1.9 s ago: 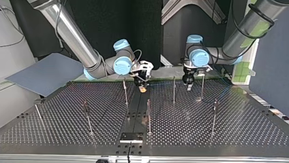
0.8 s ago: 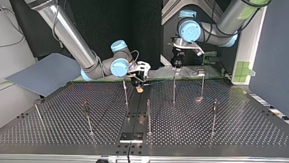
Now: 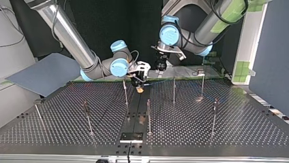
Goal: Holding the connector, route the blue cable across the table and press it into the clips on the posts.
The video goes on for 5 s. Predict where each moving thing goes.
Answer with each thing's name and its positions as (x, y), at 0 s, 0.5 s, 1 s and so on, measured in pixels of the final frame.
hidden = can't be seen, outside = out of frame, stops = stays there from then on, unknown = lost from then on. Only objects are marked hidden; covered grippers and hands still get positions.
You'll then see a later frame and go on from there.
blue cable with connector: (195, 90) (195, 90) (195, 90) (195, 89) (194, 89) (192, 89) (190, 89) (188, 90) (185, 90) stops
robot's left gripper: (158, 75) (159, 80) (158, 84) (159, 83) (158, 84) (161, 84) (163, 89) (165, 98) (167, 103) (163, 107) (167, 113)
robot's right gripper: (141, 87) (141, 87) (142, 87) (141, 88) (140, 90) (136, 90) (132, 96) (126, 100) (126, 99) (126, 100) (124, 102)

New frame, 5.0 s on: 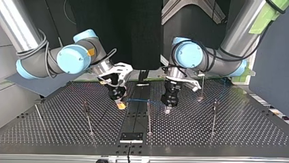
blue cable with connector: (183, 91) (180, 92) (179, 92) (177, 92) (175, 91) (173, 90) (172, 89) stops
robot's left gripper: (167, 113) (166, 118) (169, 119) (172, 114) (167, 99) (154, 92) (138, 93) (132, 94) (126, 100) (126, 104) (129, 111)
robot's right gripper: (124, 102) (118, 110) (113, 112) (111, 112) (110, 112) (107, 112) (105, 113) stops

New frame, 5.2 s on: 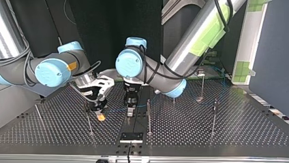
blue cable with connector: (170, 88) (170, 88) (170, 87) (170, 85) (170, 84) (169, 83) (167, 84) (165, 85) stops
robot's left gripper: (130, 111) (131, 110) (134, 98) (135, 88) (137, 82) (139, 76) (136, 75) (135, 75) (131, 78) (133, 81) (134, 85)
robot's right gripper: (105, 113) (106, 113) (110, 107) (112, 93) (111, 85) (112, 81) (108, 73) (109, 68) (107, 74) (105, 78) (105, 80)

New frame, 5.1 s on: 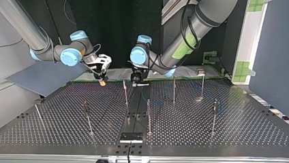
blue cable with connector: (165, 87) (164, 88) (163, 88) (162, 89) (161, 90) (161, 90) (161, 90) (161, 90) (161, 90) (159, 91) (156, 93)
robot's left gripper: (134, 86) (133, 91) (133, 86) (126, 78) (109, 71) (112, 76) (108, 82) (108, 84) (109, 83) (108, 82) (104, 84)
robot's right gripper: (105, 81) (100, 84) (97, 84) (92, 84) (91, 85) (91, 86) (91, 86) (91, 86) (91, 86) (88, 89) (82, 94)

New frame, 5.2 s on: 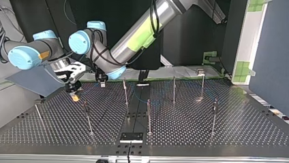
blue cable with connector: (154, 94) (150, 95) (149, 96) (147, 97) stops
robot's left gripper: (103, 86) (101, 89) (101, 96) (102, 101) (101, 103) (101, 109) (101, 110) (99, 103) (100, 94) (94, 89) (101, 94)
robot's right gripper: (79, 95) (74, 98) (73, 101) (70, 105) (71, 107) (73, 107) (72, 108) stops

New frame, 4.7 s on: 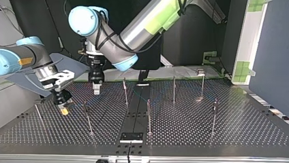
robot's left gripper: (96, 91) (103, 93) (102, 81) (95, 53) (88, 36) (103, 49) (118, 57) (130, 61) (144, 62) (161, 61) (176, 56)

